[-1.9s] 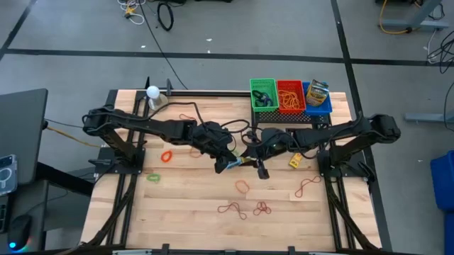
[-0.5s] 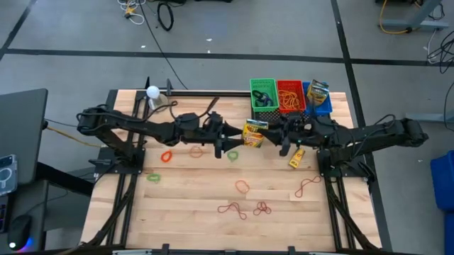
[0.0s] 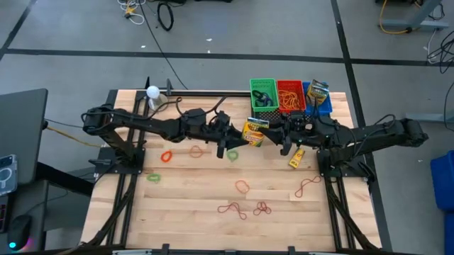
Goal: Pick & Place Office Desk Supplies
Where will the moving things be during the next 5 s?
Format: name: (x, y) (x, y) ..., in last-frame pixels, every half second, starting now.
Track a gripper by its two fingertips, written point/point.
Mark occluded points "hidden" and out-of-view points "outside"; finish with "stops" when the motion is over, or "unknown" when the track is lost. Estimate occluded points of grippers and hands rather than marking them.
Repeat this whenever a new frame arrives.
yellow and blue packet: (255, 132) (253, 133) (252, 134) (251, 135) (277, 117) (303, 98) (311, 96) (316, 98) (316, 100) (317, 98) hidden
robot's left gripper: (249, 138)/(248, 142) (246, 141)/(245, 145) (244, 140)/(245, 145) (245, 138)/(245, 143) (242, 126)/(244, 133) (241, 126)/(243, 131) (242, 127)/(242, 131) (242, 127)/(242, 131) (242, 127)/(242, 131) (241, 127)/(242, 130) (236, 135)/(236, 136)
robot's right gripper: (259, 128)/(259, 124) (268, 128)/(271, 120) (259, 135)/(260, 121) (253, 135)/(254, 127) (271, 127)/(272, 123) (304, 94)/(305, 90) (318, 100)/(320, 96) (319, 100)/(320, 97) (317, 100)/(320, 92) (321, 95)/(325, 88) (303, 105)/(303, 105)

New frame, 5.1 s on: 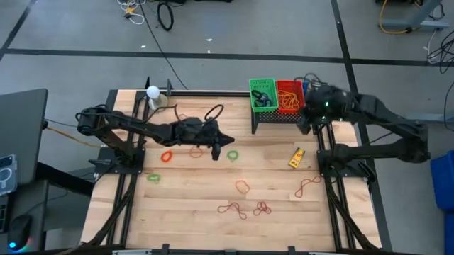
tangled red rubber band: (262, 208) (262, 208) (262, 208) hidden hidden hidden hidden (287, 99) (287, 100) hidden (288, 101)
robot's left gripper: (235, 139)/(235, 139) (231, 143)/(231, 143) (225, 146)/(225, 146) (225, 146)/(225, 146) (225, 146)/(225, 147) (225, 146)/(225, 147) (225, 146)/(225, 146) (223, 138)/(223, 138) (221, 140)/(221, 140) (215, 138)/(215, 138) (200, 140)/(200, 140)
robot's right gripper: (298, 110)/(298, 110) (275, 147)/(275, 146) (270, 186)/(271, 180) (265, 217)/(265, 202) (261, 212)/(263, 203) (260, 209)/(260, 208) (266, 153)/(266, 153) (294, 91)/(294, 91) (291, 96)/(295, 94) (287, 89)/(295, 84) (269, 114)/(270, 113)

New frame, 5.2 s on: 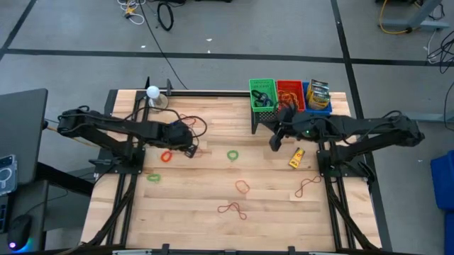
light green hair tie: (154, 178) (154, 178) (154, 178) (154, 178) hidden hidden (236, 154) (236, 154) (238, 153) (239, 152) (254, 134)
robot's left gripper: (189, 142)/(189, 142) (171, 165)/(177, 167) (155, 172)/(163, 175) (154, 177)/(162, 180) (164, 175)/(165, 176) (212, 162)/(212, 162) (229, 154)/(229, 154) (235, 153)/(234, 154) (235, 153)/(235, 154) (234, 150)/(233, 154) (226, 137)/(226, 139)
robot's right gripper: (263, 122)/(264, 121) (262, 124)/(262, 123) (262, 125)/(262, 124) (262, 125)/(262, 125) (262, 126)/(262, 125) (261, 140)/(261, 139) (251, 157)/(252, 153) (239, 154)/(241, 146) (233, 156)/(234, 150) (235, 152)/(236, 151) (252, 141)/(253, 140)

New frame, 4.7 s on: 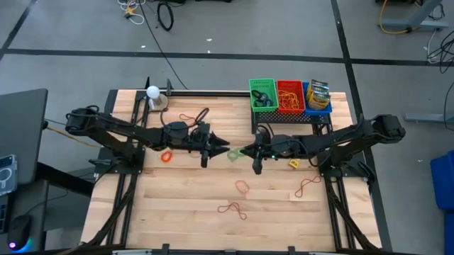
light green hair tie: (240, 152) (258, 123) (263, 96) stops
orange rubber band: (196, 152) (196, 152) (196, 152) (196, 152) (196, 152) (196, 152) (196, 152) hidden hidden hidden (225, 154)
robot's left gripper: (230, 144)/(230, 149) (224, 136)/(224, 137) (224, 134)/(224, 134) (223, 133)/(223, 133) (223, 133)/(223, 133) (221, 131)/(222, 131) (216, 149)/(216, 150) (197, 149)/(200, 152) (188, 150)/(192, 152) (201, 151)/(201, 151) (224, 149)/(224, 149)
robot's right gripper: (239, 151)/(240, 150) (265, 116)/(266, 115) (271, 86)/(272, 86) (267, 87)/(271, 85) (267, 85)/(273, 81) (259, 119)/(260, 119) (262, 143)/(262, 143) (260, 152)/(260, 152) (259, 152)/(260, 152) (259, 151)/(259, 151) (255, 150)/(256, 149)

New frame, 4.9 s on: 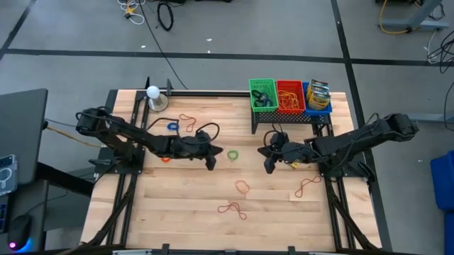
orange rubber band: (222, 154) (238, 154) (242, 154) (264, 128) (283, 106) (284, 102) (286, 100) stops
robot's left gripper: (222, 149)/(222, 149) (235, 149)/(235, 149) (239, 149)/(240, 149) (233, 141)/(234, 144) (226, 133)/(226, 133) stops
robot's right gripper: (257, 151)/(258, 150) (242, 154)/(245, 148) (242, 152)/(243, 150) (256, 143)/(256, 143) (287, 95)/(287, 95) (289, 91)/(290, 90) (288, 90)/(297, 86) (282, 103)/(285, 99) (296, 177)/(295, 175) (303, 189)/(301, 181) (303, 188)/(302, 180)

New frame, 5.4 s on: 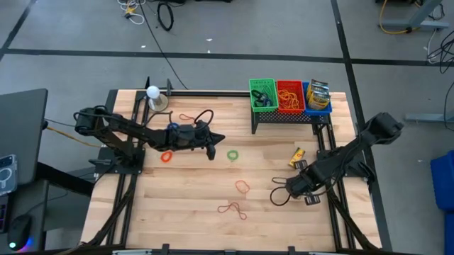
long red rubber band: hidden hidden hidden (265, 166) (275, 115) (287, 98) (288, 100) (289, 101) (289, 101) hidden (289, 101)
robot's right gripper: (302, 188)/(302, 186) (286, 200)/(285, 199) (275, 191)/(275, 191) (269, 166)/(269, 166) (280, 102)/(280, 102) (299, 80)/(299, 80) (294, 88)/(296, 87) (291, 89)/(300, 85) (284, 85)/(284, 85) (264, 104)/(265, 104) (254, 140)/(254, 140)

